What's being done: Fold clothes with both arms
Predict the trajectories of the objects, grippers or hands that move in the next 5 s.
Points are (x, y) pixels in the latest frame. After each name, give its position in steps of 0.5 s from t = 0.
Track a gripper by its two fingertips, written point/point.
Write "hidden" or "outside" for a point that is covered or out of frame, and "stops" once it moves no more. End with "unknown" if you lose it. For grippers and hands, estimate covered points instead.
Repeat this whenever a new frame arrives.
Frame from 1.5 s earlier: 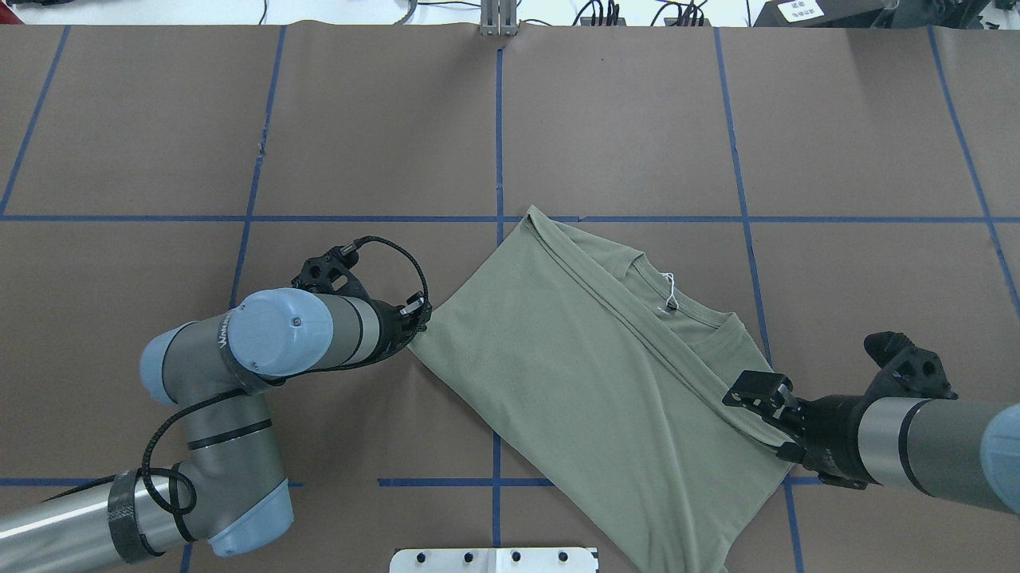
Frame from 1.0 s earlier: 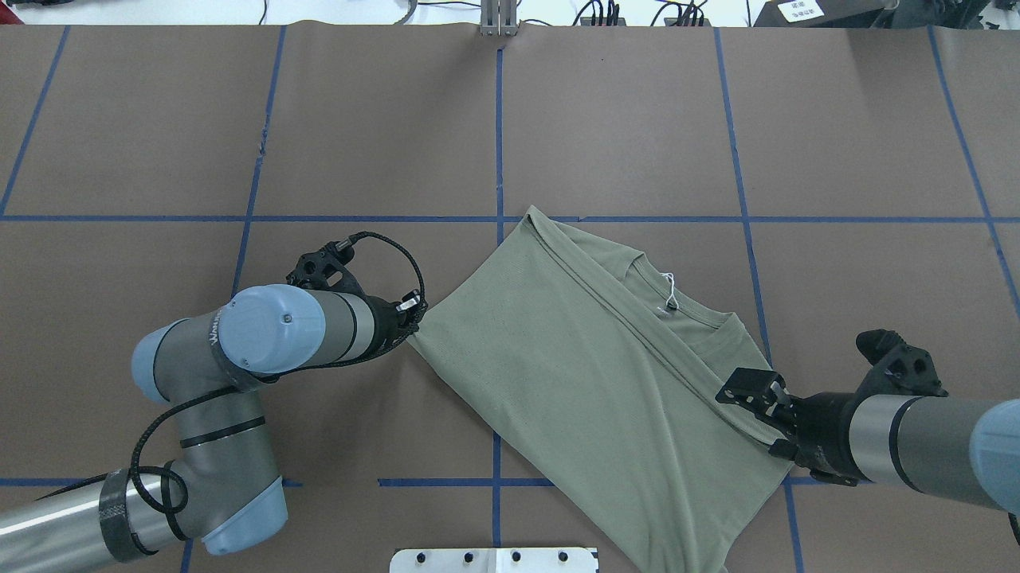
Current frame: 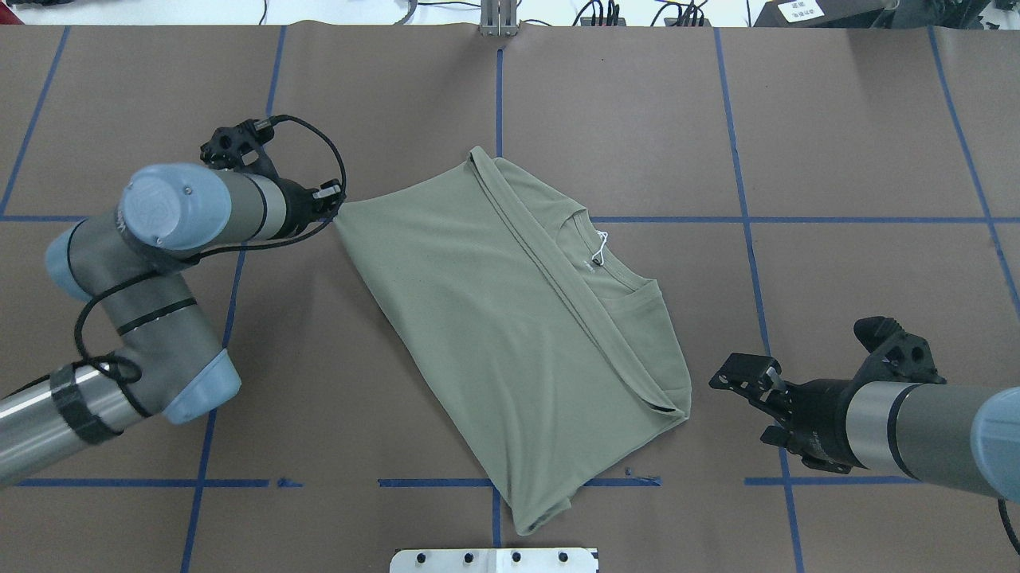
olive green shirt: (520, 326) (504, 302) (489, 278) (481, 266) stops
robot's left gripper: (333, 212)/(334, 212) (367, 112)/(368, 111) (376, 100)/(387, 92) (337, 145)/(363, 128) (327, 153)/(354, 135) (322, 160)/(349, 141) stops
robot's right gripper: (714, 382)/(762, 432) (715, 374)/(762, 425) (678, 357)/(723, 407) (562, 336)/(614, 378) (528, 377)/(591, 372) (531, 404)/(566, 389) (538, 407)/(557, 398) (553, 387)/(553, 387) (585, 397)/(586, 397) (603, 414)/(603, 414) (603, 416)/(612, 413)

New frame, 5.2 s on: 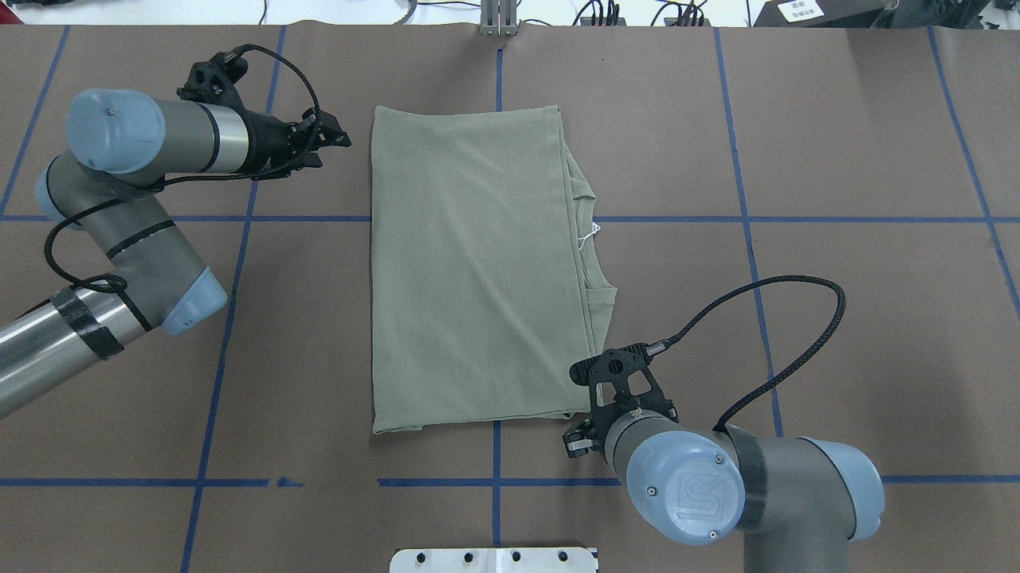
robot's left gripper: (321, 159)/(348, 140) (322, 159)/(348, 140) (322, 159)/(349, 140) (323, 158)/(350, 138) (325, 158)/(352, 137) (328, 172)/(354, 149) (323, 178)/(350, 155) (312, 184)/(339, 161) (298, 196)/(325, 172) (322, 282)/(346, 256) (348, 364)/(372, 336)
robot's right gripper: (594, 418)/(615, 411) (577, 411)/(611, 411) (573, 380)/(610, 403) (561, 360)/(607, 401) (553, 345)/(595, 388) (554, 350)/(594, 394) (557, 359)/(590, 395) (569, 377)/(575, 383) stops

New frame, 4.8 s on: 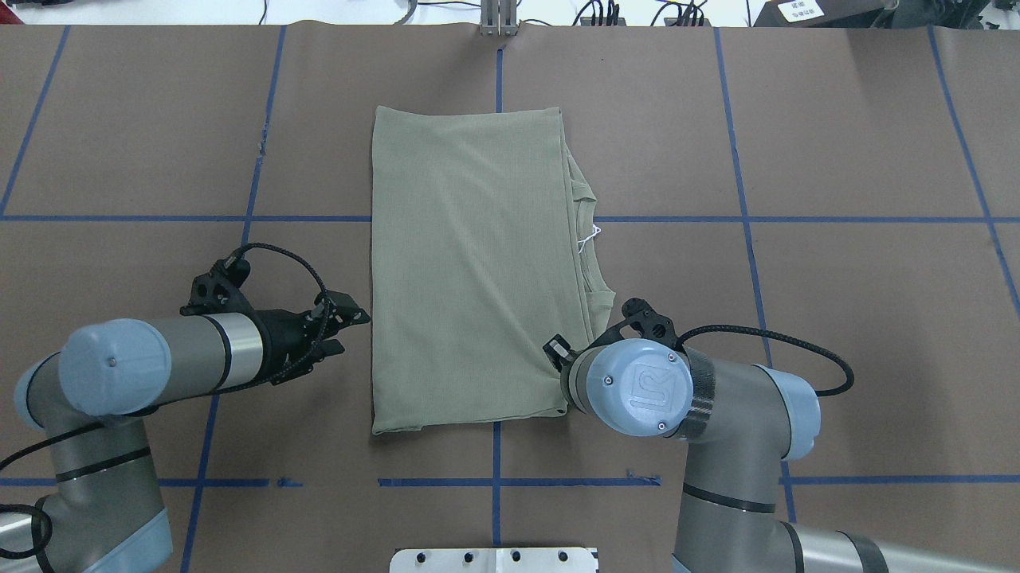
olive green shirt: (483, 269) (483, 269) (483, 269) (483, 270) (487, 275) (501, 310) (514, 331) (515, 275) (520, 267) (517, 264) (515, 261)
robot's left gripper: (341, 339)/(365, 311) (359, 400)/(384, 372) (364, 415)/(388, 387) (374, 417)/(388, 401) (384, 411)/(385, 410) (394, 428)/(395, 427) (401, 424)/(402, 423) (422, 290)/(423, 289) (408, 217)/(409, 216) (412, 201)/(413, 200) (417, 193)/(417, 193)
robot's right gripper: (570, 378)/(573, 381) (570, 378)/(573, 381) (570, 378)/(573, 381) (569, 377)/(572, 381) (570, 378)/(573, 382) (586, 425)/(589, 429) (620, 386)/(623, 390) (613, 288)/(615, 292) (597, 237)/(599, 241) (581, 223)/(583, 227) (586, 216)/(589, 219)

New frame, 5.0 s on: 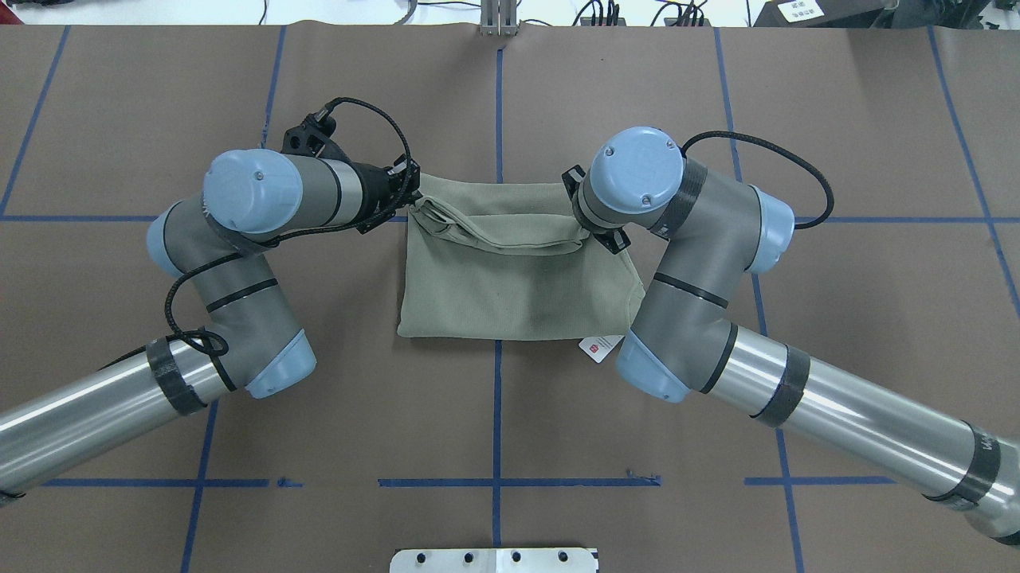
robot's left gripper: (416, 195)/(417, 194) (382, 152)/(394, 145) (345, 141)/(390, 116) (319, 153)/(369, 136) (194, 149)/(248, 153) outside/(37, 146) outside outside outside outside outside
robot's right gripper: (585, 217)/(587, 220) (590, 170)/(602, 180) (631, 109)/(677, 137) (674, 126)/(724, 153) (827, 128)/(883, 142) (1005, 118)/outside outside outside outside outside outside

